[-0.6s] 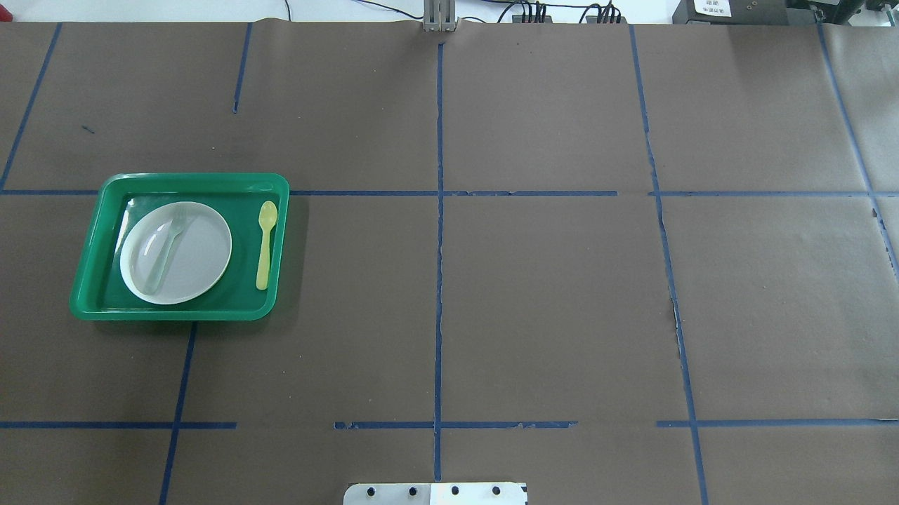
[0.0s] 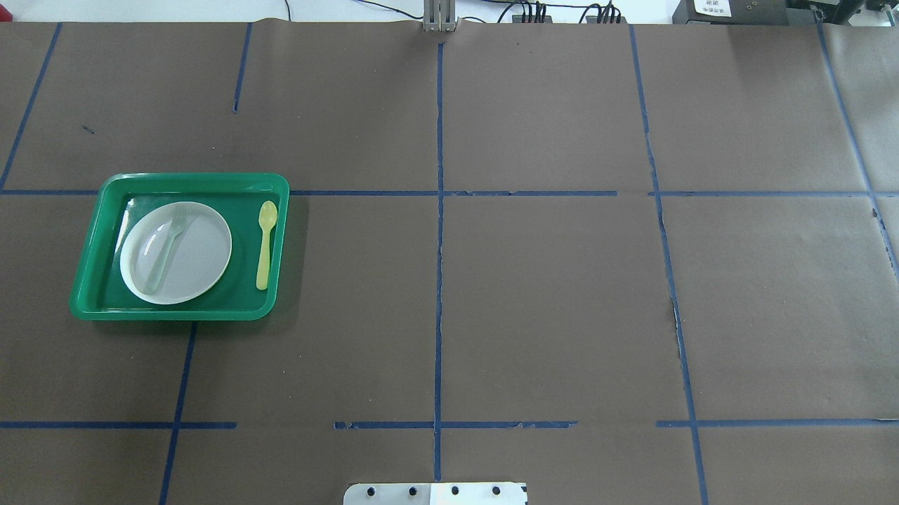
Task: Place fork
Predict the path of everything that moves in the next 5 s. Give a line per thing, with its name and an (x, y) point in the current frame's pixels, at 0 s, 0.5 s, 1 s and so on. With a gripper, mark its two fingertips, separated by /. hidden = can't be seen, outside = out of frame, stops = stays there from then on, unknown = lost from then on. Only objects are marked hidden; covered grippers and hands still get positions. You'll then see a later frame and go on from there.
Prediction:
robot's left gripper: outside outside outside/(29, 216) (90, 223)/(138, 236) (137, 237)/(182, 247) (146, 247)/(181, 254) (150, 249)/(179, 255) (153, 250)/(177, 255) (153, 252)/(174, 255) (160, 253)/(169, 254) (161, 256)/(170, 257)

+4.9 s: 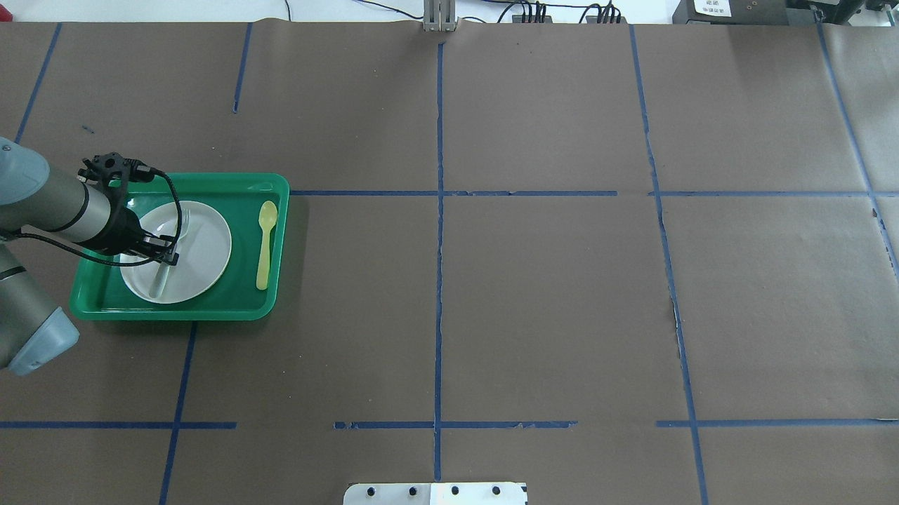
pale green plastic fork: (171, 257) (145, 249) (119, 242) (108, 241) (112, 245) stops
robot's left gripper: (165, 257)/(174, 258) (134, 244)/(144, 243) (108, 243)/(118, 242) (99, 250)/(109, 249) (76, 247)/(121, 243) (28, 242)/(79, 237) outside outside outside outside outside

